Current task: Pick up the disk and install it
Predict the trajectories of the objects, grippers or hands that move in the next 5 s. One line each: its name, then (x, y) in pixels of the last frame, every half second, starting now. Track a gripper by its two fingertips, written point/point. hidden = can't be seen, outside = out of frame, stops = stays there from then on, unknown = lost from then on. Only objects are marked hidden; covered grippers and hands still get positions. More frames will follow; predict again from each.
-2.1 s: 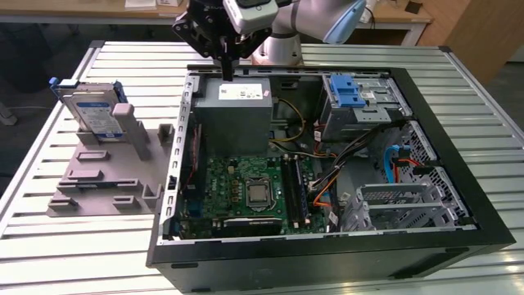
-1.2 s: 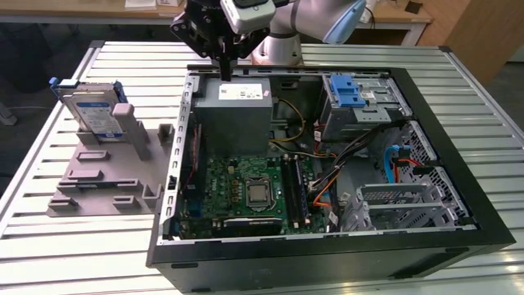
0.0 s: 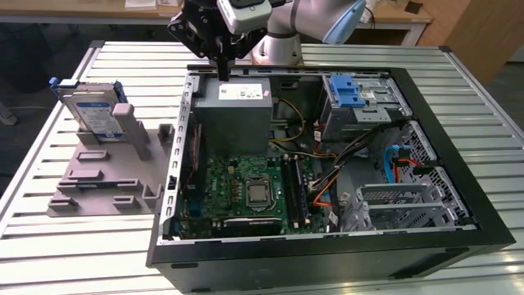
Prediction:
black robot gripper: (221, 80)/(227, 80) (220, 80)/(226, 80) (219, 81)/(225, 81) (219, 81)/(224, 81) (217, 81)/(223, 81) (216, 81)/(221, 81) (214, 81)/(219, 81) (212, 81)/(217, 81) (210, 81)/(216, 81) stops

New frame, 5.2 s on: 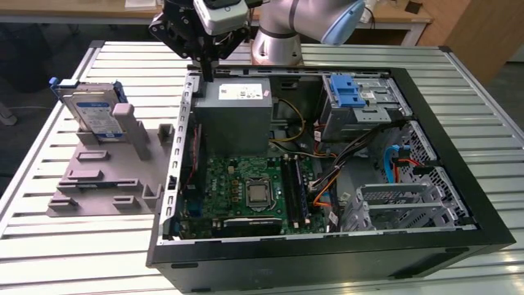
black robot gripper: (206, 81)/(211, 81) (206, 81)/(211, 81) (204, 81)/(210, 81) (202, 81)/(208, 81) (200, 81)/(205, 81) (197, 81)/(203, 81) (195, 81)/(201, 81) (193, 81)/(199, 81) (190, 81)/(196, 81) (187, 80)/(193, 80) (185, 80)/(191, 80)

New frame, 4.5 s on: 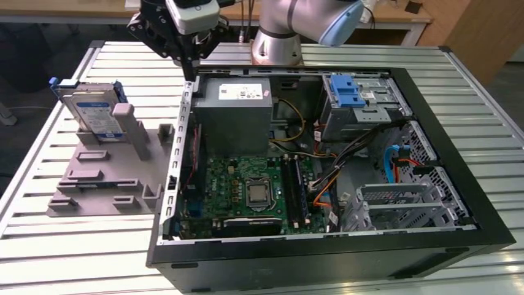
black robot gripper: (187, 80)/(193, 80) (185, 80)/(191, 80) (183, 79)/(188, 79) (181, 79)/(186, 79) (179, 78)/(185, 78) (178, 78)/(184, 78) (175, 78)/(181, 78) (173, 77)/(178, 77) (170, 77)/(176, 77) stops

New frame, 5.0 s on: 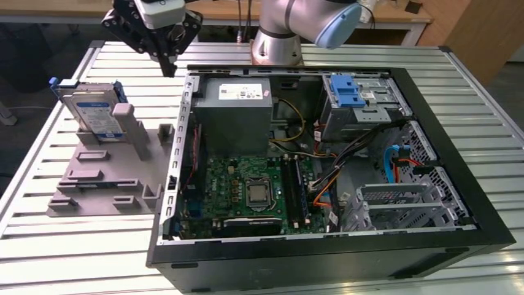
black robot gripper: (166, 77)/(172, 77) (164, 76)/(170, 76) (162, 76)/(167, 76) (160, 76)/(165, 76) (157, 76)/(163, 76) (155, 75)/(160, 75) (152, 74)/(158, 74) (150, 74)/(155, 74) (146, 73)/(151, 73) (141, 72)/(147, 72) (139, 71)/(144, 71)

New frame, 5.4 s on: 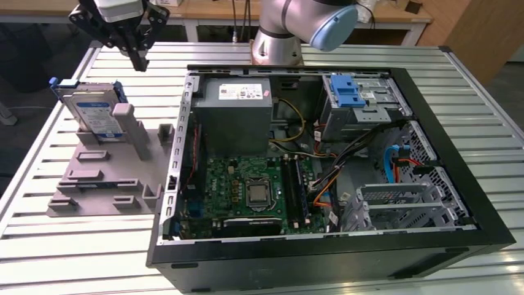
black robot gripper: (138, 71)/(143, 71) (136, 71)/(142, 71) (135, 71)/(141, 71) (134, 71)/(140, 71) (133, 71)/(139, 71) (132, 71)/(138, 71) (130, 71)/(136, 71) (129, 71)/(135, 71) (127, 71)/(133, 71) (125, 71)/(131, 71) (123, 71)/(128, 71)

